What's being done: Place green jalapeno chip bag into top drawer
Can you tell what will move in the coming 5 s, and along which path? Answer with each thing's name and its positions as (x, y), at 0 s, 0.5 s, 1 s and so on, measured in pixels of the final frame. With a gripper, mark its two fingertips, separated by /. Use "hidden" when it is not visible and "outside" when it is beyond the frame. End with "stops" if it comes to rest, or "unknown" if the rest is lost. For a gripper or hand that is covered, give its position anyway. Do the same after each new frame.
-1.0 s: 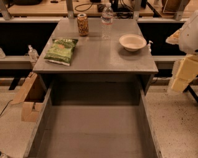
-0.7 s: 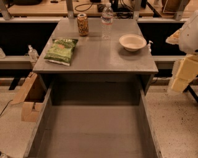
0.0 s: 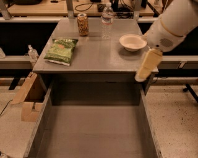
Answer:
green jalapeno chip bag: (61, 51) (61, 51) (61, 51) (61, 51) (61, 51) (61, 51) (61, 51) (57, 52) (52, 48) (55, 47) (55, 47)
robot gripper with yellow fingers: (139, 80)/(141, 38) (116, 69)/(122, 31) (102, 64)/(111, 29) (97, 66)/(105, 33) (84, 66)/(92, 38) (73, 63)/(81, 38) (63, 61)/(71, 39) (59, 62)/(67, 42) (58, 57)/(61, 47) (60, 53)/(60, 50) (60, 53)/(60, 50)

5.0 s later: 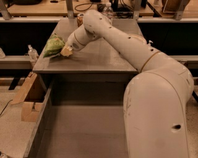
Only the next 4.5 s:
green jalapeno chip bag: (55, 47) (64, 42) (73, 37) (82, 36) (92, 44) (102, 52) (101, 63) (95, 76) (91, 89) (89, 90)
robot gripper with yellow fingers: (60, 53)/(60, 50) (70, 48)/(70, 46) (80, 44)/(80, 41) (90, 43)/(90, 40) (101, 50)/(100, 46) (111, 57)/(110, 53) (111, 66)/(110, 62) (106, 78)/(105, 74) (103, 89)/(101, 85) (102, 90)/(100, 86)

